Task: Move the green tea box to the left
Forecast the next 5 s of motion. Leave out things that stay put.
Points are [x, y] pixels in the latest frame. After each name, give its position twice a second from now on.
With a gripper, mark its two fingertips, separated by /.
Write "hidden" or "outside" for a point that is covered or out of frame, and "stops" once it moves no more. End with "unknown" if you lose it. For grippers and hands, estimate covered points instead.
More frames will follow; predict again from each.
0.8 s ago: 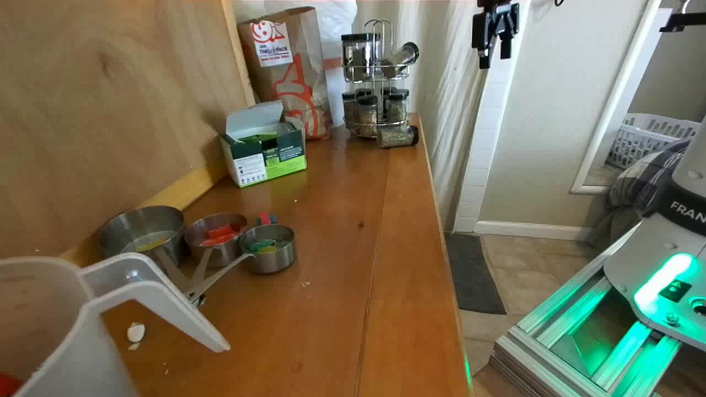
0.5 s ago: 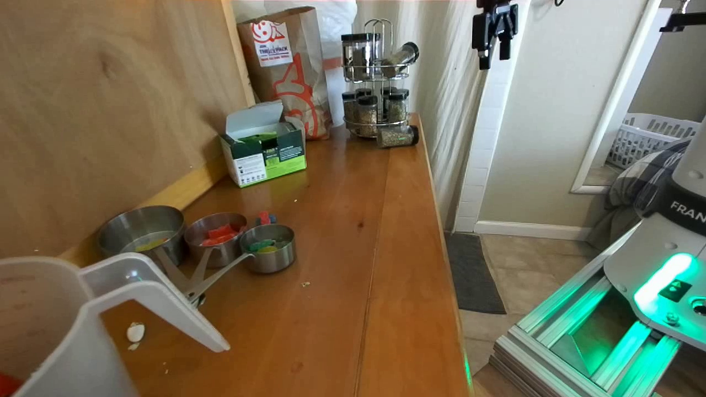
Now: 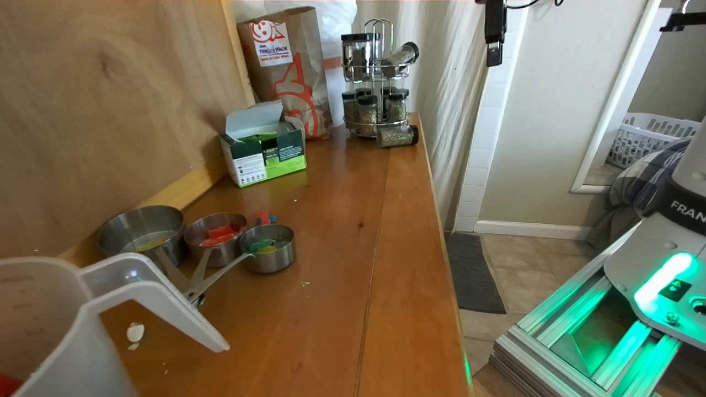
green tea box: [265, 149] [265, 149] [265, 149] [265, 149] [265, 149] [265, 149] [265, 149] [265, 149] [264, 148] [258, 146] [255, 136]
gripper: [496, 64]/[493, 66] [464, 50]/[468, 33] [450, 48]/[451, 28] [417, 45]/[393, 30] [370, 54]/[336, 53] [364, 62]/[330, 62] [323, 97]/[289, 97] [306, 120]/[272, 123] [299, 130]/[272, 133] [294, 131]/[285, 132] [292, 132]/[287, 133]

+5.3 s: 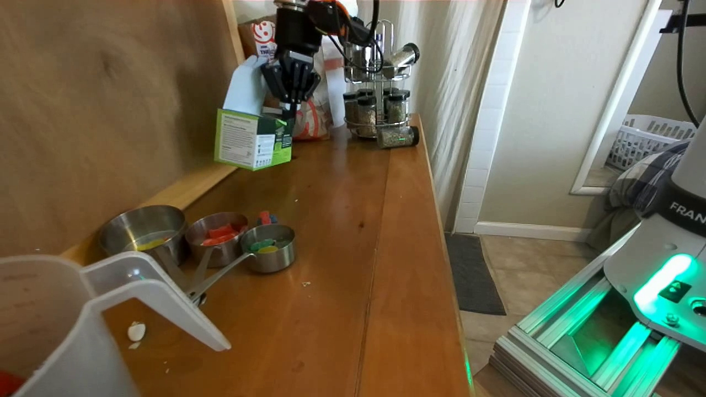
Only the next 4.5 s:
green tea box: [254, 130] [272, 109] [290, 87] [308, 83] [315, 128] [321, 158] [338, 210] [351, 250] [351, 280] [337, 316]
gripper: [289, 123]/[288, 123] [305, 99]/[305, 99] [320, 91]/[319, 90] [318, 84]/[317, 84] [305, 85]/[305, 86] [339, 117]/[339, 117] [387, 166]/[386, 167] [386, 182]/[386, 183] [389, 190]/[389, 192] [381, 205]/[378, 212]

